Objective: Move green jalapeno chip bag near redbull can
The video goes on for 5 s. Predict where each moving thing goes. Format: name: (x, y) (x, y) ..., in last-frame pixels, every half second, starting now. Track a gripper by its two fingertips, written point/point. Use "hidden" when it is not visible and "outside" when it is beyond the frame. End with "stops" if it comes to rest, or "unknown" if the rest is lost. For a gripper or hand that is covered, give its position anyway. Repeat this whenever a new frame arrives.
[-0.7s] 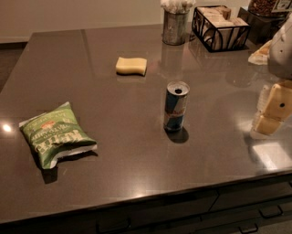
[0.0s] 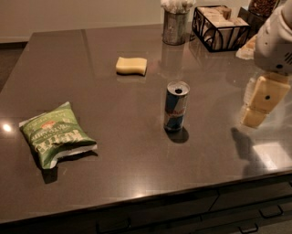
green jalapeno chip bag: (56, 135) (56, 135) (56, 135) (56, 135) (55, 134) (55, 133) (54, 132) (67, 122) (89, 111) (106, 103) (117, 101)
robot gripper: (246, 129)/(238, 55) (188, 114)/(190, 48) (130, 110)/(139, 48) (92, 132)/(105, 69) (78, 142)/(89, 88) (76, 146)/(84, 106) (73, 149)/(78, 124) (86, 132)/(88, 121) (101, 119)/(103, 109) (115, 110)/(117, 101) (125, 107)/(127, 98)

